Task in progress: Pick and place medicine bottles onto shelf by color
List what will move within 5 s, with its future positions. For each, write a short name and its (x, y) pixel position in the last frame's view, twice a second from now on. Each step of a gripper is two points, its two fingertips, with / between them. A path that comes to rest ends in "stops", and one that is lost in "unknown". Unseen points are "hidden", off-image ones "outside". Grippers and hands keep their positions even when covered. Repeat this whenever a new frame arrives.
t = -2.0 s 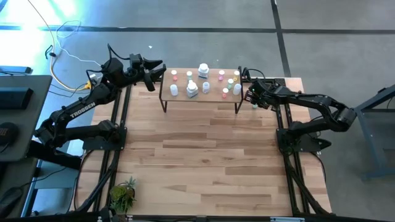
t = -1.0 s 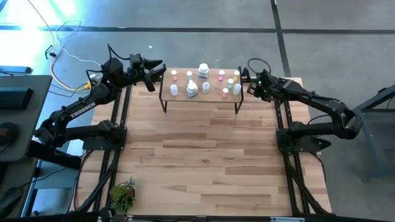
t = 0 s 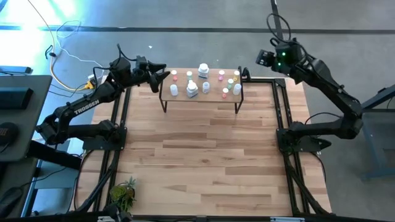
small green bottle with white cap: hidden (250, 50) hidden hidden hidden hidden (219, 86) stops
robot's left gripper: (166, 66)/(170, 72) (167, 65)/(170, 72) (167, 66)/(170, 72) (167, 66)/(170, 72) (167, 66)/(170, 72) (167, 66)/(170, 72) (167, 66)/(170, 72) (167, 66)/(170, 72) (167, 66)/(170, 72) (167, 75)/(170, 81) (159, 92)/(161, 100)
robot's right gripper: (263, 58)/(267, 59) (254, 48)/(257, 49) (240, 47)/(244, 47) (224, 65)/(227, 65) (216, 78)/(220, 78) (214, 84)/(218, 83) (216, 84)/(220, 83) (216, 85)/(221, 83) (216, 83)/(221, 81) (213, 70)/(219, 67) (216, 57)/(222, 54)

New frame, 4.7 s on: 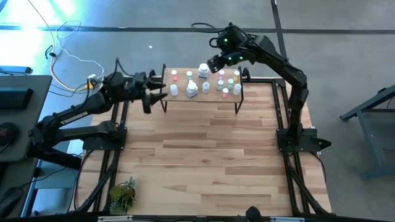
robot's left gripper: (166, 85)/(168, 93) (155, 95)/(157, 102) (152, 104)/(154, 110) (153, 109)/(154, 116) (153, 110)/(155, 116) (153, 111)/(155, 118) (157, 122)/(156, 130) stops
robot's right gripper: (213, 63)/(219, 60) (214, 52)/(220, 49) (221, 44)/(227, 40) (232, 43)/(239, 38) (254, 55)/(261, 50) (266, 72)/(272, 68) (281, 71)/(286, 67) (276, 84)/(280, 81) (257, 101)/(260, 97) (252, 114)/(253, 109) (248, 118)/(248, 114)

